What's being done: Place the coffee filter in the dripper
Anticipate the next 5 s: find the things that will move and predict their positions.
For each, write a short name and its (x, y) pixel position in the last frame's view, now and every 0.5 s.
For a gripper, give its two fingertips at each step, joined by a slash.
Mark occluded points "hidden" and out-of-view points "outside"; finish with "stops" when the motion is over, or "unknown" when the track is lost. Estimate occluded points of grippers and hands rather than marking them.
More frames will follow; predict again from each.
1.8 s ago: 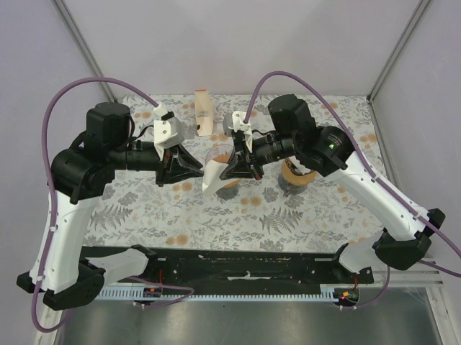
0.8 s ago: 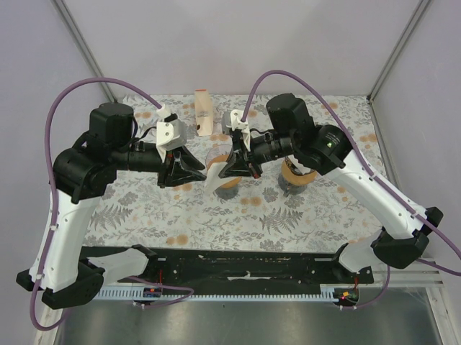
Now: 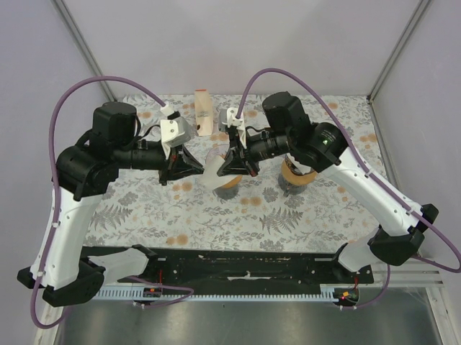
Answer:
white paper coffee filter: (215, 174) (212, 175) (212, 172) (194, 136) (188, 131) (187, 134) (187, 134) (189, 136) (196, 137) (204, 136) (219, 150)
robot's left gripper: (205, 170)/(205, 170) (205, 162)/(206, 168) (210, 169)/(210, 169) (192, 137)/(192, 137) (187, 134)/(187, 134) (187, 132)/(187, 132) (187, 132)/(187, 132) (180, 131)/(180, 131) (186, 137)/(186, 137) (189, 135)/(189, 135) (196, 139)/(211, 147)
robot's right gripper: (218, 173)/(218, 173) (217, 174)/(217, 174) (217, 171)/(217, 159) (203, 145)/(218, 125) (181, 145)/(193, 131) (192, 131)/(193, 130) (188, 130)/(194, 124) (195, 124)/(195, 124) (203, 126)/(209, 121) (212, 123)/(212, 123) (229, 144)/(229, 144)

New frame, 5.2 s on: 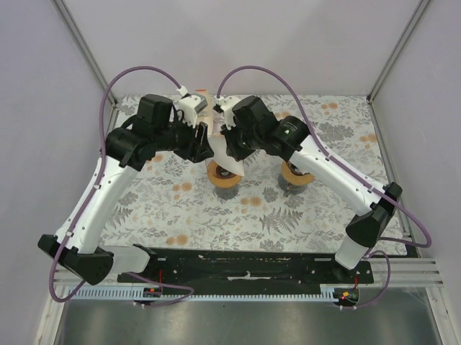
white paper coffee filter: (225, 155) (224, 160) (223, 160) (223, 160) (223, 158) (223, 162) (224, 165) (225, 165) (225, 165) (223, 165) (221, 163)
robot's left gripper: (203, 148)/(213, 154) (211, 156)/(211, 156) (212, 157)/(212, 157) (211, 157)/(211, 157) (204, 154)/(210, 156) (189, 148)/(204, 149) (197, 161)/(209, 162) (200, 159)/(209, 160) (194, 154)/(204, 155) (201, 165)/(207, 166) (201, 165)/(206, 166)
robot's right gripper: (228, 152)/(228, 152) (231, 155)/(231, 155) (226, 153)/(232, 147) (220, 159)/(220, 159) (225, 164)/(225, 164) (224, 171)/(224, 171) (223, 176)/(223, 176) (224, 173)/(224, 173) (219, 172)/(219, 172) (219, 176)/(219, 176) (222, 163)/(222, 163)

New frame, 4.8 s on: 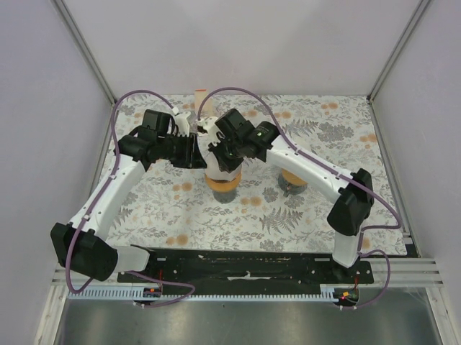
robot's right gripper: (221, 169)/(221, 169) (226, 156)/(226, 156) (226, 166)/(226, 166) (222, 178)/(222, 178) (222, 179)/(222, 179) (220, 176)/(220, 176) (219, 170)/(219, 170) (220, 163)/(224, 158) (235, 170)/(243, 165) (236, 163)/(236, 163) (236, 161)/(236, 161)

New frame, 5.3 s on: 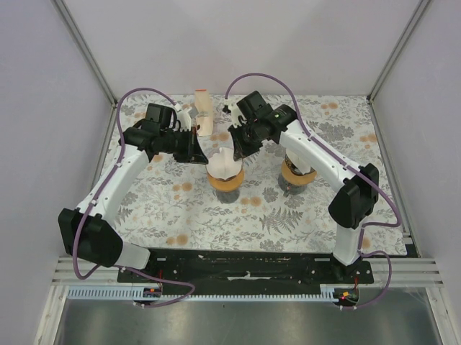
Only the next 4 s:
robot's left gripper: (209, 163)/(209, 163) (209, 162)/(209, 162) (210, 162)/(210, 162) (208, 164)/(211, 164) (208, 160)/(213, 160) (204, 154)/(215, 156) (188, 132)/(203, 135) (139, 136)/(157, 132) (141, 161)/(158, 157)
robot's right gripper: (235, 160)/(235, 160) (235, 159)/(235, 159) (236, 160)/(236, 160) (231, 166)/(232, 165) (228, 169)/(236, 165) (225, 168)/(237, 160) (236, 145)/(257, 130) (344, 126)/(373, 130) (351, 145)/(376, 155)

